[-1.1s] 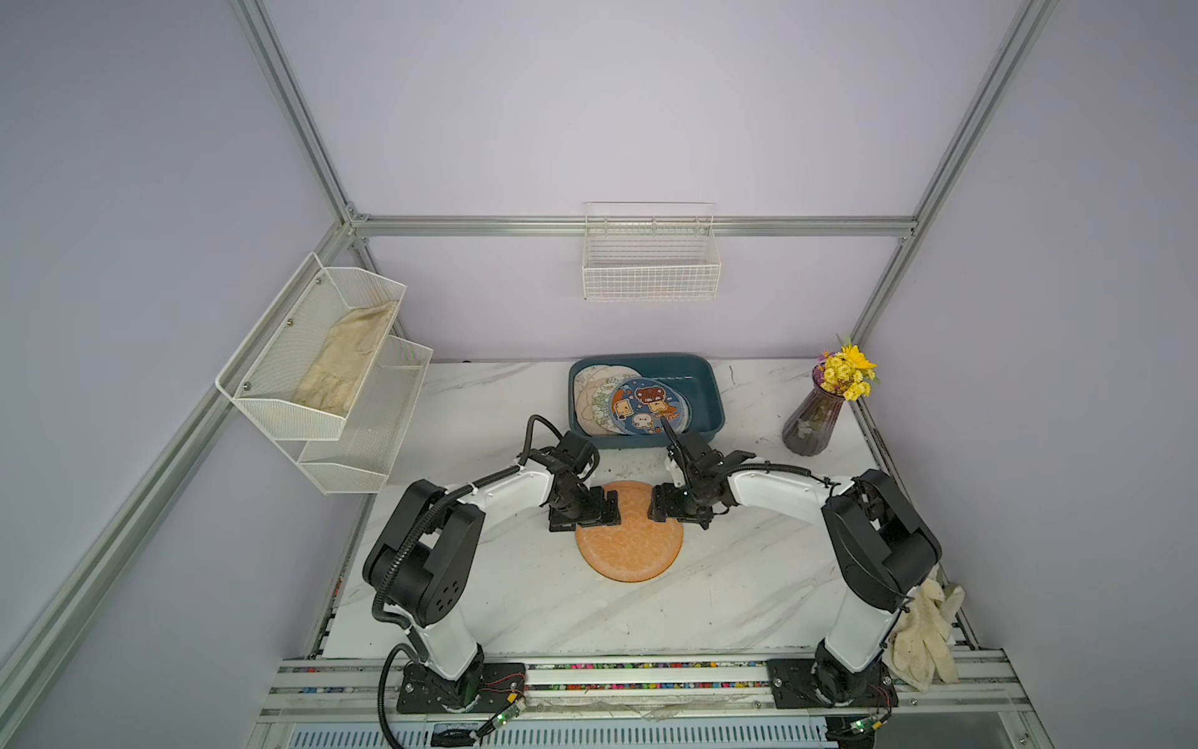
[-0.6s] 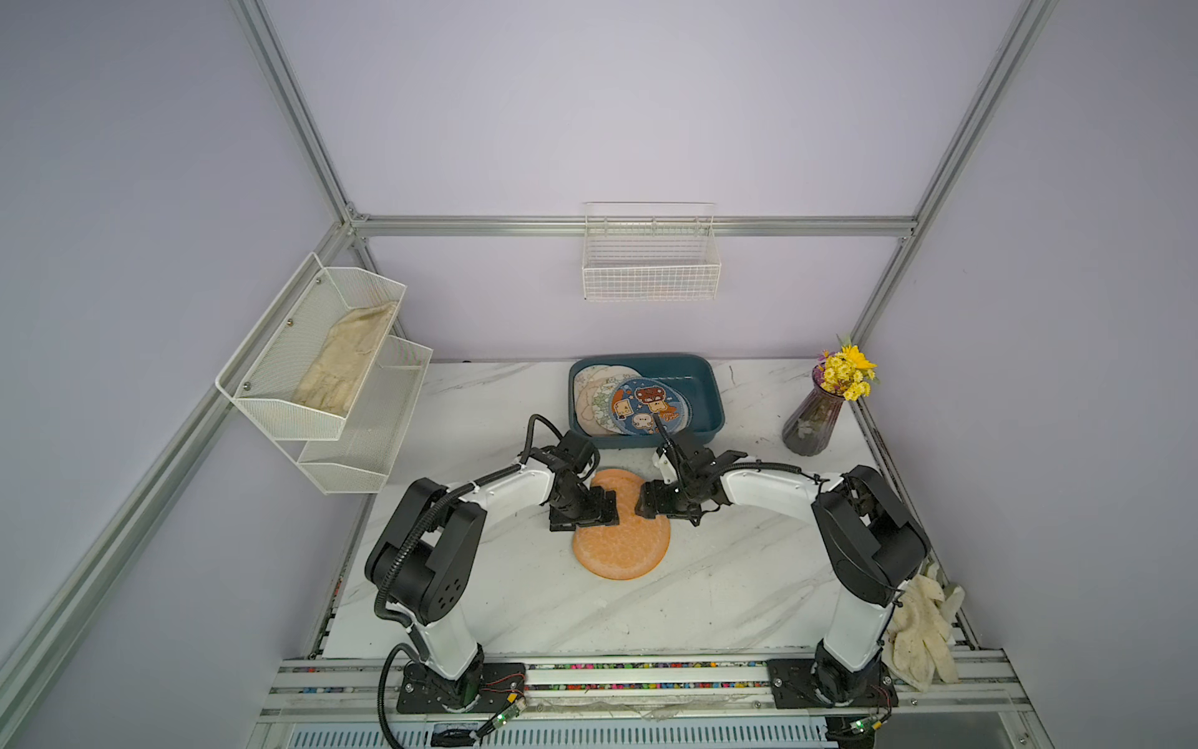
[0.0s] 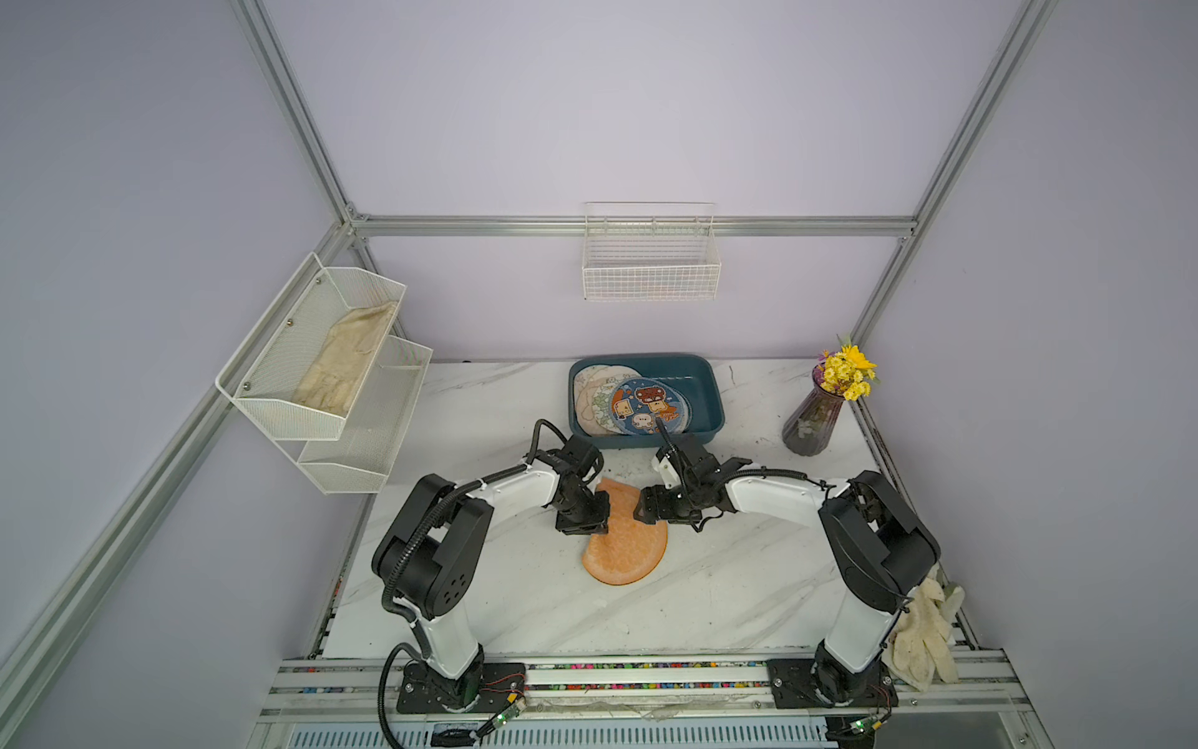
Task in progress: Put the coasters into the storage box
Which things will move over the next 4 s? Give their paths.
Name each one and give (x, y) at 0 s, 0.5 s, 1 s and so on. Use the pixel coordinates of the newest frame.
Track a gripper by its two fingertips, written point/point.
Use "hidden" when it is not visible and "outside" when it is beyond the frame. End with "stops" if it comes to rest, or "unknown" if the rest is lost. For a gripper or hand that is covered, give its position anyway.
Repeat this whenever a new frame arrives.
round orange coaster: (623, 532) (623, 487) (640, 419) (642, 399) stops
robot's left gripper: (602, 533)/(606, 532) (603, 492)/(607, 491) (629, 415)/(633, 414) (624, 395)/(628, 394) (602, 408)/(624, 398) (587, 402)/(624, 391) (547, 443)/(590, 439) (469, 454)/(517, 448) (442, 462)/(490, 456)
robot's right gripper: (636, 519)/(665, 520) (657, 528)/(689, 534) (666, 517)/(698, 527) (669, 514)/(701, 526) (667, 510)/(699, 522) (668, 508)/(702, 520) (681, 470)/(720, 475) (730, 432)/(773, 431) (749, 444)/(791, 445)

